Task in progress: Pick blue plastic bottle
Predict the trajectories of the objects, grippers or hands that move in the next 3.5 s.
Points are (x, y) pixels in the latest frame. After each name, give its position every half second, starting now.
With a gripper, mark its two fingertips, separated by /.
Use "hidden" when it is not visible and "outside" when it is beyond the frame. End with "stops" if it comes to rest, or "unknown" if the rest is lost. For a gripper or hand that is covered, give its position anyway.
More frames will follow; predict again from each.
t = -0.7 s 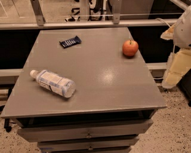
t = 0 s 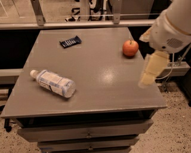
clear plastic bottle with blue label: (54, 83) (54, 83) (54, 83) (54, 83) (54, 83) (54, 81) (58, 76) (59, 62)
robot gripper: (144, 86)/(141, 39) (94, 90)/(100, 44) (54, 95)/(65, 50) (40, 95)/(53, 53) (38, 96)/(52, 59) (44, 94)/(55, 69) (52, 87)/(59, 72) (55, 72)/(62, 58)

